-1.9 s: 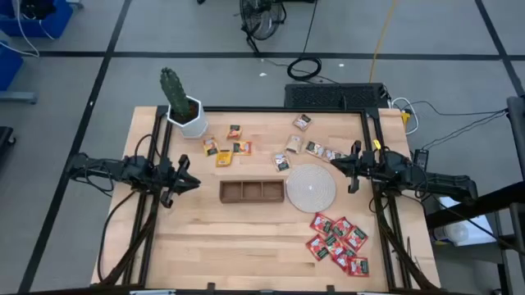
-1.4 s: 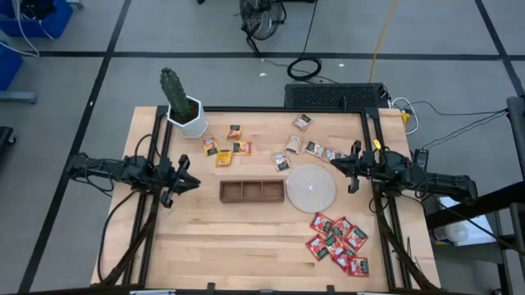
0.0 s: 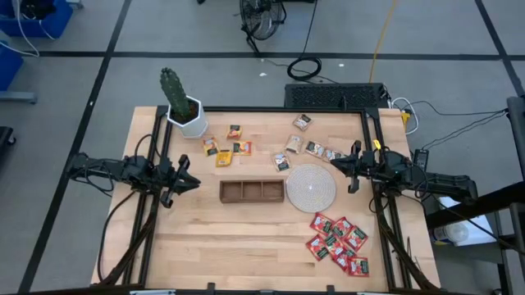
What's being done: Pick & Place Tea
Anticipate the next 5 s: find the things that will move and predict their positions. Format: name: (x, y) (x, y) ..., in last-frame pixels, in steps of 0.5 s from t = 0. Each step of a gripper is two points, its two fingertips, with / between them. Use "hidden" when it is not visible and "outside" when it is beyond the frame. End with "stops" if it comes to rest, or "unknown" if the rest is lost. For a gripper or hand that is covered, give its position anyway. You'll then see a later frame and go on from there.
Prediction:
robot's right gripper: (328, 163)/(328, 163) (328, 163)/(328, 163) (328, 163)/(328, 163) (330, 161)/(330, 161) (329, 172)/(329, 172) (327, 199)/(324, 191) (338, 227)/(342, 219) (347, 226)/(352, 219) (341, 230)/(346, 224) stops

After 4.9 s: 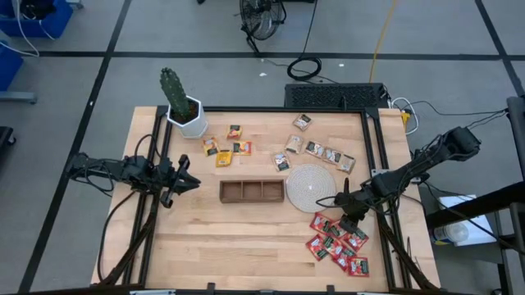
red tea packet: (339, 229) (337, 227) (335, 225) (320, 207) (303, 187) (290, 182) (276, 184) (272, 185) stops
robot's right gripper: (345, 229)/(346, 227) (345, 229)/(345, 229) (342, 226)/(342, 226) (321, 209)/(321, 209) (307, 184)/(307, 184) (282, 184)/(282, 184) (272, 184)/(272, 184) (273, 183)/(273, 183) (273, 185)/(275, 181) (273, 190)/(275, 183) (274, 192)/(276, 184)

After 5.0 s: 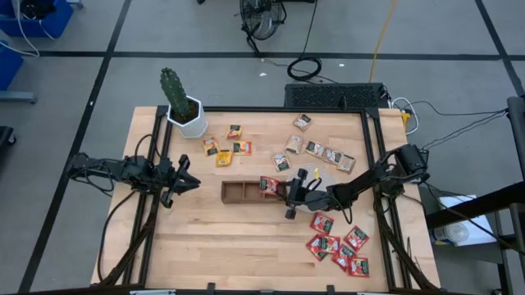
wooden three-compartment box: (253, 192) (255, 192) (256, 191) (256, 191) (256, 191) (258, 192) (260, 193) (261, 189) stops
robot's right gripper: (274, 192)/(276, 184) (276, 194)/(279, 182) (277, 194)/(280, 178) (281, 193)/(279, 181) (272, 189)/(272, 189) (277, 192)/(277, 192) (280, 198)/(280, 198) (278, 188)/(278, 188) (275, 179)/(275, 179) (274, 192)/(274, 192) (281, 192)/(281, 192)

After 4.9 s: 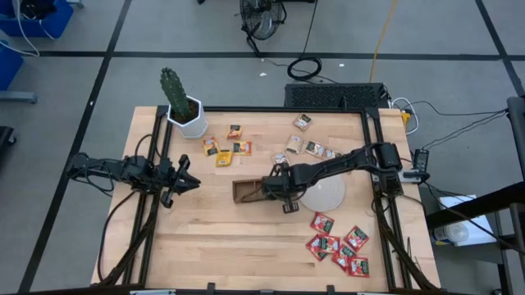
robot's right gripper: (281, 191)/(281, 191) (280, 183)/(280, 183) (275, 176)/(275, 176) (275, 168)/(275, 168) (277, 179)/(277, 179) (286, 185)/(286, 185) (286, 189)/(286, 189) (283, 180)/(283, 180) (279, 171)/(279, 171) (279, 184)/(279, 184) (285, 184)/(285, 184)

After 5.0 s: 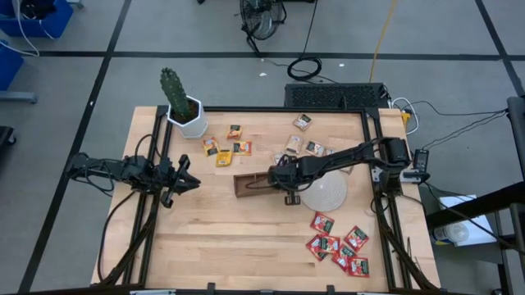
red tea packet: (355, 238) (355, 238) (355, 238) (355, 238) (355, 238) (355, 238) (355, 238) (355, 238) hidden hidden (327, 221)
red tea packet: (329, 243) (329, 243) (329, 243) (329, 243) (329, 243) (329, 243) (329, 243) (329, 243) (329, 244) (329, 244) (315, 247)
robot's right gripper: (285, 184)/(285, 184) (283, 174)/(283, 174) (280, 167)/(280, 167) (279, 166)/(279, 166) (282, 169)/(282, 169) (316, 220)/(316, 212) (337, 240)/(339, 224) (354, 243)/(364, 230) (349, 257)/(361, 248) (346, 245)/(357, 236) (327, 226)/(334, 214)

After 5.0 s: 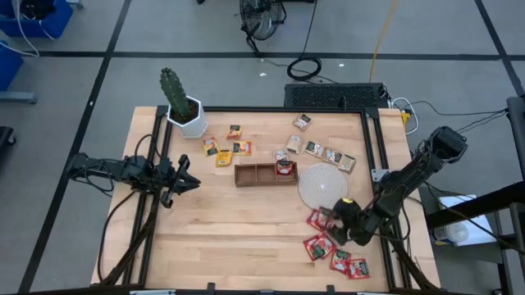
round white woven mat: (323, 187) (321, 175) stops
red tea packet: (327, 221) (317, 211) (317, 211) (317, 211) (317, 211) (316, 213) (316, 214) (316, 216) (314, 218) (313, 219) (305, 211)
red tea packet: (318, 220) (317, 220) (317, 220) (317, 220) (317, 220) (317, 222) (317, 223) (316, 225) (314, 228) stops
robot's right gripper: (327, 226)/(334, 214) (314, 212)/(321, 199) (310, 220)/(316, 207) (316, 212)/(326, 201) (309, 211)/(321, 204) (310, 217)/(322, 212) (310, 215)/(316, 212) (312, 219)/(318, 215) (312, 221)/(325, 216) (317, 218)/(323, 216) (305, 198)/(306, 198)

